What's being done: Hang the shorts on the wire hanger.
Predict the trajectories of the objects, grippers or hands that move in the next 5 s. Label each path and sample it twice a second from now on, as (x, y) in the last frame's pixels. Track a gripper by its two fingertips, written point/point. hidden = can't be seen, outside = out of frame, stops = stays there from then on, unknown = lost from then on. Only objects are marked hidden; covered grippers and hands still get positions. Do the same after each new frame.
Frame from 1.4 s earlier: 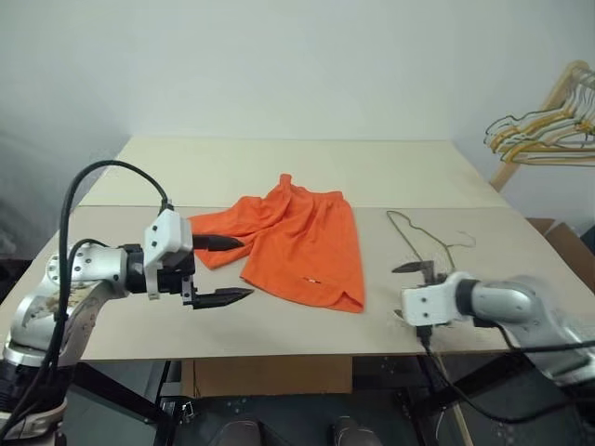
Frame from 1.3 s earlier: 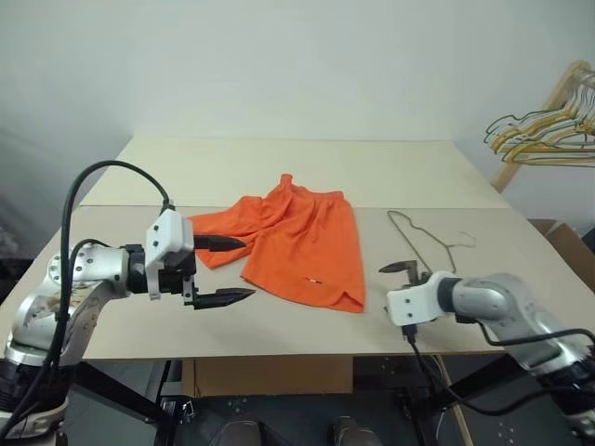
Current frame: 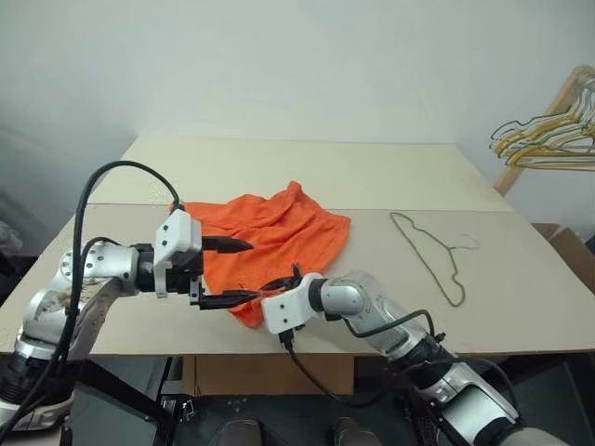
orange shorts: (264, 244) (260, 246) (254, 247) (247, 249) (237, 254) (237, 261) (259, 228) (282, 195) (302, 70) (313, 198) (293, 256)
olive wire hanger: (435, 253) (432, 251) (426, 248) (422, 245) (427, 247) (442, 254) (439, 252) (437, 251) (450, 257) (442, 253) (420, 250)
left gripper: (254, 247)/(261, 295) (267, 276)/(270, 320) (270, 294)/(271, 321) (251, 309)/(250, 313) (215, 305)/(213, 309) (200, 315)/(199, 319) (222, 229)/(221, 233) (245, 144)/(243, 147) outside (254, 211)/(254, 215) (219, 304)/(216, 309)
right gripper: (259, 289)/(263, 302) (316, 279)/(324, 320) (337, 272)/(344, 313) (338, 262)/(343, 301) (328, 245)/(331, 270) (318, 256)/(320, 261) (337, 202)/(338, 208) (357, 149)/(357, 155) (391, 39)/(392, 45) (388, 206)/(387, 211) (375, 281)/(377, 288)

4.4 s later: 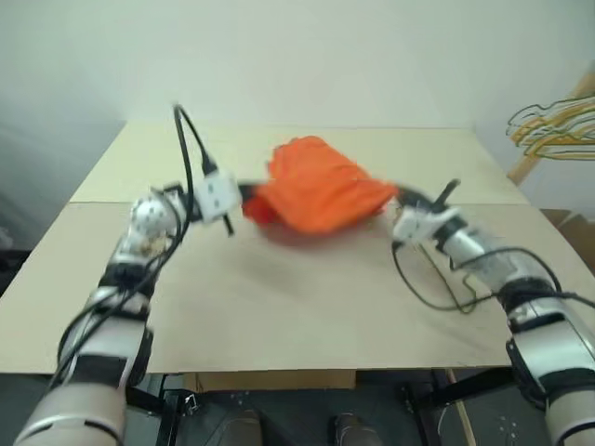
orange shorts: (318, 185) (294, 252) (291, 274) (285, 286) (282, 290) stops
olive wire hanger: (447, 254) (420, 250) (420, 250) (420, 250) (423, 249) (423, 249) (417, 243) (412, 236) (411, 232) (383, 237) (354, 242)
left gripper: (263, 189)/(263, 193) (219, 298)/(217, 304) (215, 325)/(211, 332) (206, 346)/(183, 374) (229, 301)/(206, 347) (278, 233)/(277, 282) (280, 236)/(278, 285) (282, 240)/(279, 289) (285, 239)/(280, 287) (289, 230)/(280, 274) (294, 220)/(280, 261)
right gripper: (390, 189)/(389, 193) (377, 275)/(378, 282) (370, 307)/(372, 313) (370, 311)/(375, 338) (407, 294)/(407, 328) (448, 264)/(438, 281) (440, 274)/(434, 286) (432, 284)/(430, 291) (429, 292)/(429, 297) (430, 290)/(430, 295) (432, 288)/(431, 292)

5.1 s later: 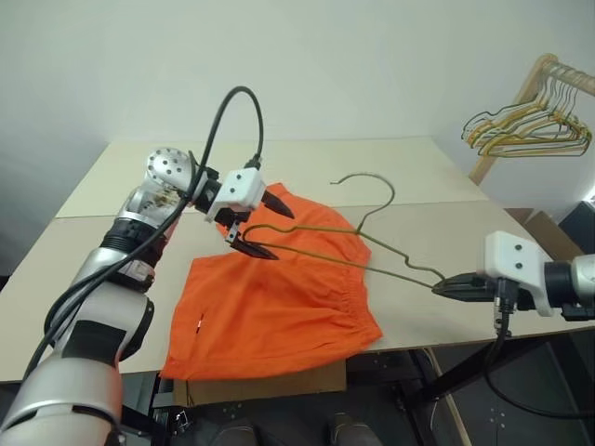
olive wire hanger: (349, 243) (350, 248) (342, 249) (340, 247) (343, 249) (345, 249) (344, 242) (388, 274) (433, 299) (433, 311) (433, 315)
left gripper: (295, 218)/(280, 258) (299, 226)/(281, 263) (299, 247)/(285, 267) (291, 247)/(289, 252) (293, 245)/(292, 250) (295, 243)/(293, 248) (294, 239)/(292, 243) (287, 191)/(282, 234) (297, 219)/(288, 268) (288, 234)/(278, 282) (282, 244)/(270, 292)
right gripper: (432, 287)/(431, 292) (433, 294)/(432, 298) (430, 293)/(429, 298) (427, 291)/(424, 298) (417, 281)/(406, 304) (408, 274)/(393, 305) (401, 281)/(395, 288) (418, 340)/(416, 345) (430, 379)/(429, 384) (430, 393)/(430, 397) (431, 397)/(430, 401)

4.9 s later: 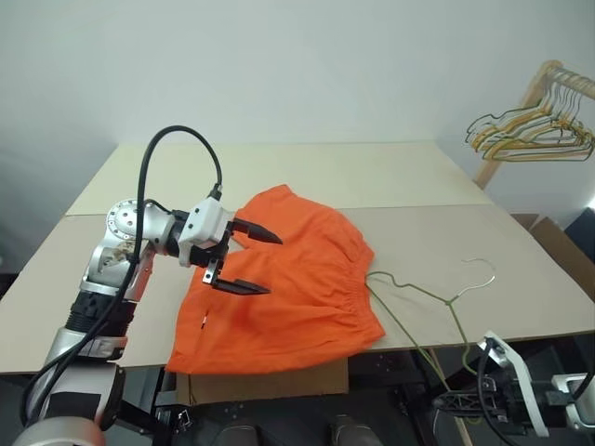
orange shorts: (280, 291) (284, 287) (283, 285) (279, 283) (280, 277) (281, 271) (282, 265) (274, 275) (269, 280) stops
olive wire hanger: (435, 318) (426, 304) (409, 296) (390, 283) (383, 257) (376, 231) (366, 208) (344, 208) (329, 210) (328, 209) (332, 198)
left gripper: (283, 243)/(271, 292) (281, 245)/(269, 294) (275, 243)/(264, 292) (274, 243)/(263, 292) (275, 234)/(263, 281) (275, 225)/(264, 271) (273, 206)/(264, 253) (279, 200)/(263, 242) (281, 203)/(266, 229) (276, 208)/(274, 213) (282, 206)/(280, 211)
right gripper: (434, 400)/(433, 405) (420, 381)/(419, 386) (403, 369)/(403, 374) (377, 345)/(377, 348) (385, 316)/(383, 320) (392, 287)/(390, 291) (397, 262)/(395, 266) (384, 258)/(382, 262) (378, 257)/(376, 261) (391, 252)/(384, 261) (425, 245)/(401, 273)

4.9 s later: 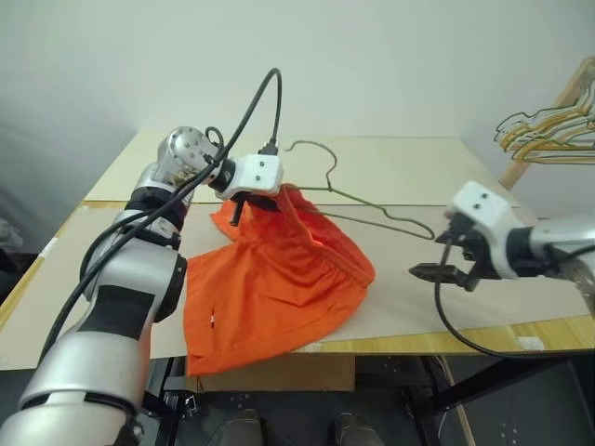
orange shorts: (268, 278) (262, 284) (257, 290) (270, 295) (299, 303) (306, 306) stops
olive wire hanger: (331, 199) (334, 194) (336, 190) (329, 194) (309, 222) (309, 237) (310, 247) (309, 254) (309, 260) (312, 259) (315, 256)
left gripper: (282, 205)/(280, 211) (284, 207)/(282, 212) (287, 208)/(284, 213) (282, 214)/(280, 219) (271, 233)/(269, 237) (271, 245)/(269, 249) (271, 252)/(269, 256) (269, 251)/(266, 256) (266, 251)/(264, 256) (268, 248)/(265, 252) (271, 244)/(268, 249)
right gripper: (434, 240)/(408, 270) (390, 266)/(375, 285) (345, 292)/(342, 301) (351, 296)/(352, 301) (389, 291)/(389, 295) (398, 294)/(398, 299) (403, 297)/(402, 302) (394, 293)/(391, 300) (386, 288)/(380, 298) (357, 258)/(345, 279) (327, 230)/(307, 254)

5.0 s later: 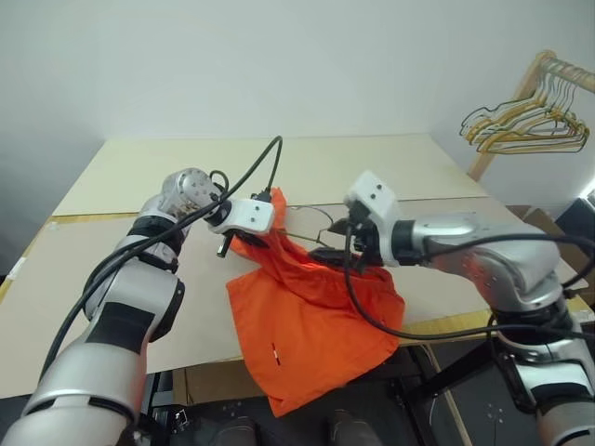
orange shorts: (307, 310) (307, 310) (310, 309) (313, 308) (316, 309) (317, 309) (318, 309) (321, 308) (322, 306) (331, 304) (333, 303)
olive wire hanger: (315, 256) (316, 250) (325, 250) (335, 252) (339, 253) (340, 255) (341, 256) (347, 260) (352, 265) (362, 275) (362, 268)
left gripper: (271, 244)/(268, 249) (271, 242)/(268, 247) (267, 219)/(260, 242) (261, 216)/(254, 237) (260, 225)/(254, 234) (268, 224)/(257, 241) (276, 222)/(260, 249) (270, 223)/(259, 240) (262, 221)/(257, 227) (257, 219)/(254, 224) (256, 224)/(252, 229)
right gripper: (327, 230)/(307, 254) (318, 235)/(311, 245) (323, 240)/(321, 244) (333, 242)/(331, 246) (337, 242)/(335, 246) (338, 244)/(336, 249) (338, 246)/(337, 251) (345, 250)/(344, 255) (352, 255)/(350, 259) (363, 266)/(361, 271) (363, 259)/(361, 264)

